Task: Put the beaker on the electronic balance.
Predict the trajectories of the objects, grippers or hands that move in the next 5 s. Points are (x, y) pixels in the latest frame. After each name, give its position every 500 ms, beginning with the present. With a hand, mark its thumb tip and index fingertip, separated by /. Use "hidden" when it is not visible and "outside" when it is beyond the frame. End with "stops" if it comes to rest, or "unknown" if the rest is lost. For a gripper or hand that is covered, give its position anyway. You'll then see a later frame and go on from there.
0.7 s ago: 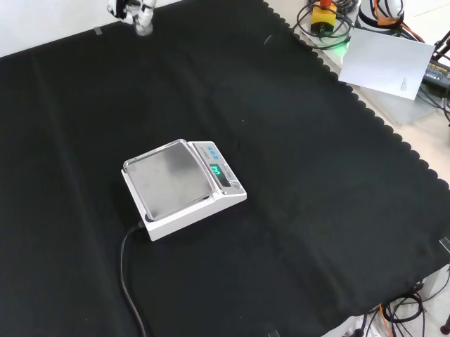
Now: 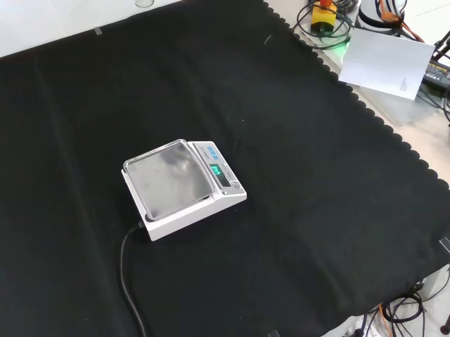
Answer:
clear glass beaker: (143, 0) (145, 16) (152, 43) (161, 78) (169, 103) (172, 118) (175, 134) (179, 145) (184, 149) (188, 153) (180, 153)
white five-fingered robot hand: outside (152, 26)/(139, 27) (159, 47)/(146, 49) (170, 80)/(156, 85) (178, 105)/(166, 110) (181, 121)/(169, 126) (183, 137)/(171, 142) (186, 149)/(175, 154) (190, 155)/(179, 159) (194, 162)/(183, 165) (188, 163)/(177, 166)

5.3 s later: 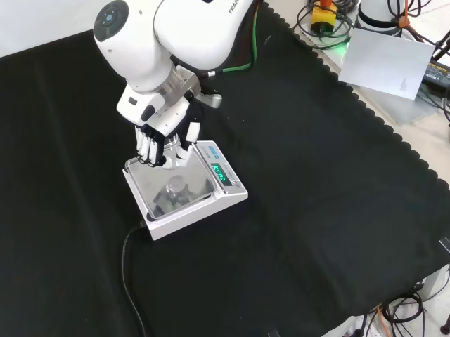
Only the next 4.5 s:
white five-fingered robot hand: (179, 161)/(169, 164) (181, 164)/(170, 167) (183, 166)/(171, 169) (184, 168)/(172, 171) (186, 166)/(174, 171) (192, 166)/(173, 175) (200, 162)/(159, 182) (198, 129)/(168, 142) (196, 95)/(177, 102) (195, 68)/(185, 70)

